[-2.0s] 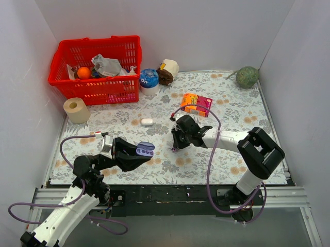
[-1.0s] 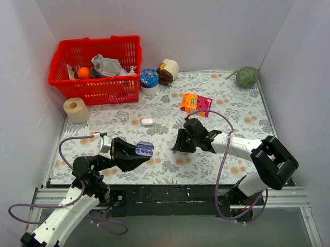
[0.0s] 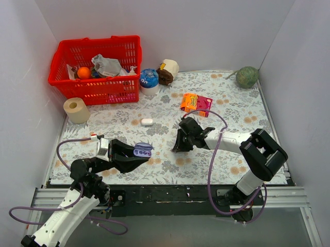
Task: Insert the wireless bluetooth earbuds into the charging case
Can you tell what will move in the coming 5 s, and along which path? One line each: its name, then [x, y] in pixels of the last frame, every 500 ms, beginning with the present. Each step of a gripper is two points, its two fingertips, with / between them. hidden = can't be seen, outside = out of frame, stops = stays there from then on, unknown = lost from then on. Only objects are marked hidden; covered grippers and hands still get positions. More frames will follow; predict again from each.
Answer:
purple earbud charging case: [143, 150] [144, 146] [149, 131] [160, 112] [165, 114] [166, 119] stops
small purple earbud: [174, 150] hidden [178, 123] hidden hidden hidden hidden hidden hidden hidden hidden
robot's left gripper: [147, 150]/[148, 157] [148, 150]/[148, 156] [153, 132]/[155, 137] [163, 114]/[165, 119] [169, 117]/[171, 122] [171, 121]/[172, 126] [171, 122]/[172, 127] [170, 122]/[171, 127] stops
robot's right gripper: [175, 150]/[176, 150] [181, 147]/[184, 147] [182, 122]/[184, 121] [188, 113]/[189, 112] [174, 114]/[175, 114] [168, 116]/[168, 116] [165, 118]/[167, 117] [165, 119]/[169, 116] [165, 113]/[169, 111] [166, 117]/[171, 114] [164, 118]/[170, 114]

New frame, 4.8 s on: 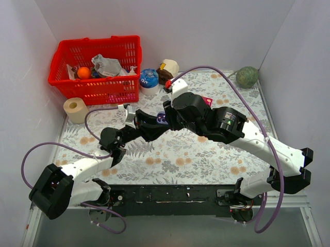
purple earbud charging case: [164, 118] [164, 119] [164, 119] [164, 120] [167, 125] [168, 128] [168, 129] [167, 131] stops
small purple earbud: hidden hidden hidden [165, 120] [165, 127] [165, 128] [164, 127] [168, 130] stops
robot's left gripper: [169, 120]/[170, 126] [169, 121]/[170, 126] [169, 121]/[170, 126] [169, 122]/[170, 127] [173, 130]/[172, 134] [173, 132]/[172, 136] [173, 133]/[172, 136] [171, 136]/[171, 139] stops
robot's right gripper: [166, 118]/[171, 115] [164, 117]/[170, 114] [166, 116]/[167, 115] [165, 118]/[166, 118] [167, 124]/[168, 123] [165, 126]/[165, 125] [166, 125]/[167, 124] [170, 129]/[171, 128] [170, 128]/[170, 128] stops

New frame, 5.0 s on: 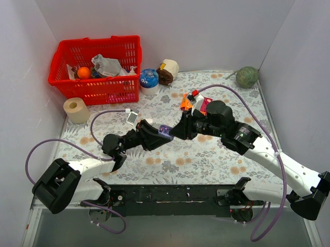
purple earbud charging case: [166, 132] [167, 133] [167, 134] [166, 133] [166, 132] [163, 123] [162, 122] [161, 121] [161, 121] [162, 123] [163, 125]
robot's left gripper: [170, 136]/[170, 139] [170, 137]/[170, 141] [170, 137]/[170, 141] [170, 137]/[170, 141] [170, 136]/[170, 140] [167, 126]/[168, 130] [166, 123]/[168, 127] [166, 124]/[168, 128] [166, 124]/[168, 128] [167, 125]/[168, 129] [168, 127]/[169, 131]
robot's right gripper: [170, 131]/[172, 130] [168, 121]/[168, 121] [163, 128]/[163, 128] [166, 130]/[166, 130] [164, 121]/[167, 118] [167, 118]/[172, 115] [166, 121]/[171, 118] [164, 123]/[169, 119] [164, 123]/[168, 121] [163, 124]/[166, 122] [158, 127]/[159, 126]

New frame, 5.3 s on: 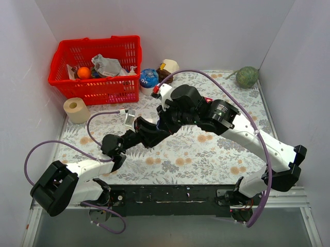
purple earbud charging case: [163, 127] [166, 132] [169, 136] [170, 137] [171, 138] [170, 138] [168, 136] [165, 132] stops
robot's left gripper: [169, 129]/[169, 133] [172, 136]/[171, 140] [173, 141]/[172, 144] [174, 142]/[173, 144] [174, 143]/[173, 145] [174, 144]/[173, 146] [171, 139]/[170, 144] [170, 134]/[170, 140] [170, 134]/[170, 139] stops
robot's right gripper: [159, 126]/[159, 126] [161, 129]/[161, 129] [166, 138]/[166, 138] [167, 139]/[167, 139] [168, 136]/[168, 136] [168, 134]/[169, 133] [163, 131]/[166, 125] [163, 131]/[168, 124] [165, 125]/[166, 123] [162, 131]/[164, 128] [163, 135]/[165, 131]

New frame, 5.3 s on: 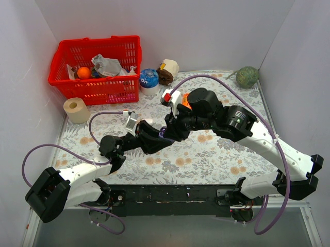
small purple earbud: [163, 132] [162, 132] [163, 134] [163, 134] [164, 132] [166, 132] [167, 128] stops
robot's left gripper: [172, 137]/[172, 142] [172, 137]/[172, 142] [172, 138]/[172, 143] [172, 138]/[172, 143] [171, 138]/[171, 143] [171, 137]/[171, 143] [172, 132]/[173, 136] stops
robot's right gripper: [163, 135]/[165, 131] [163, 138]/[165, 133] [164, 136]/[164, 136] [164, 136]/[164, 136] [166, 129]/[166, 129] [167, 128]/[169, 125] [169, 129]/[173, 123] [171, 128]/[176, 122] [169, 128]/[174, 121] stops

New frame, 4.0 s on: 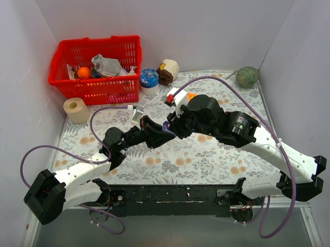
purple earbud charging case: [170, 129] [170, 129] [170, 129] [169, 129] [168, 131] [167, 137] [166, 143] stops
small purple earbud: [168, 126] [168, 126] [168, 125] [167, 125] [167, 127] [164, 127] [162, 139] [163, 142] [162, 142] stops
robot's left gripper: [173, 131]/[174, 135] [173, 132]/[174, 135] [173, 132]/[174, 136] [173, 132]/[174, 135] [172, 134]/[173, 138] [171, 139]/[171, 145] [171, 144]/[171, 150] stops
robot's right gripper: [169, 128]/[174, 121] [168, 128]/[173, 122] [170, 126]/[173, 123] [170, 127]/[170, 127] [169, 127]/[169, 127] [166, 130]/[166, 130] [163, 140]/[163, 140] [165, 142]/[165, 142] [163, 142]/[163, 142] stops

